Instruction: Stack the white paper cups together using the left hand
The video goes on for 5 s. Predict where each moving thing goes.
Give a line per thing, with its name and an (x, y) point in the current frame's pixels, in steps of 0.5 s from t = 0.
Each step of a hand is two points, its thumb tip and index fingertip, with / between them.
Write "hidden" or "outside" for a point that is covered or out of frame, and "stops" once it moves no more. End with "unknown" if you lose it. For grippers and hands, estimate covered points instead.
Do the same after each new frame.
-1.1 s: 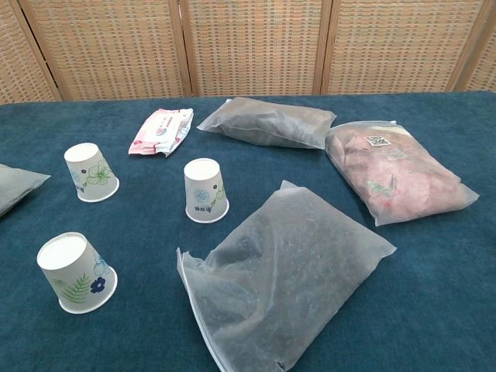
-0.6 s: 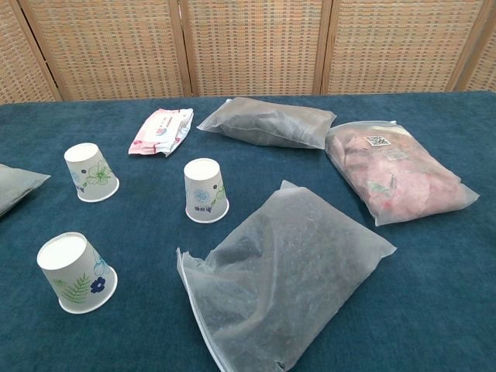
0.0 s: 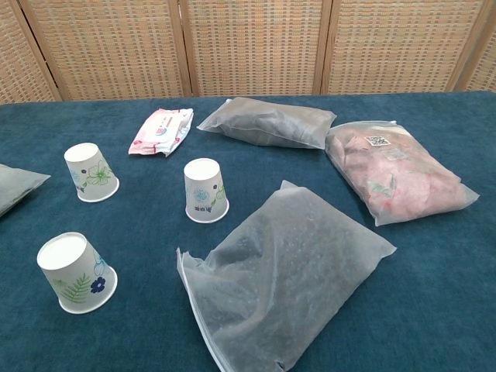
white paper cup with fern print: (77, 274) (77, 274) (77, 274) (77, 274) (75, 270) (76, 218) (107, 176) (142, 174) (139, 170) (127, 179) (124, 183)
five-fingered robot hand: outside outside (7, 277)/(86, 195) (44, 291)/(100, 237) (56, 286)/(88, 246) (60, 233)/(87, 197) (95, 187)/(113, 155) (133, 183)/(146, 152) (131, 179)/(142, 148) (119, 188)/(136, 154) (126, 185)/(150, 142)

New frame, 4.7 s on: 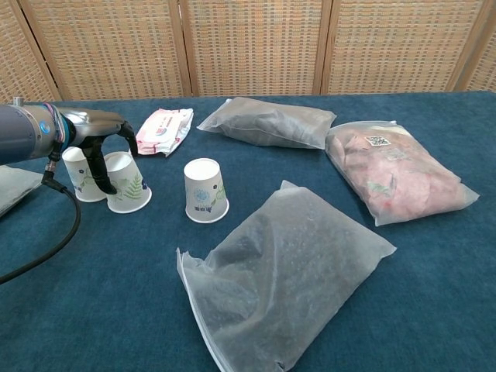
white paper cup with blue flower print: (205, 191) (205, 191) (205, 191) (205, 191) (201, 189) (194, 178) (151, 122) (90, 122) (78, 128) (84, 133) (84, 136)
five-fingered robot hand: (116, 192)/(136, 156) (133, 180)/(159, 133) (160, 175)/(191, 126) (186, 185)/(211, 139) (191, 191)/(209, 153) (191, 185)/(203, 154) (145, 129)/(159, 97) (82, 127)/(96, 97) (70, 133)/(83, 104) (78, 139)/(100, 97) (87, 129)/(115, 74)

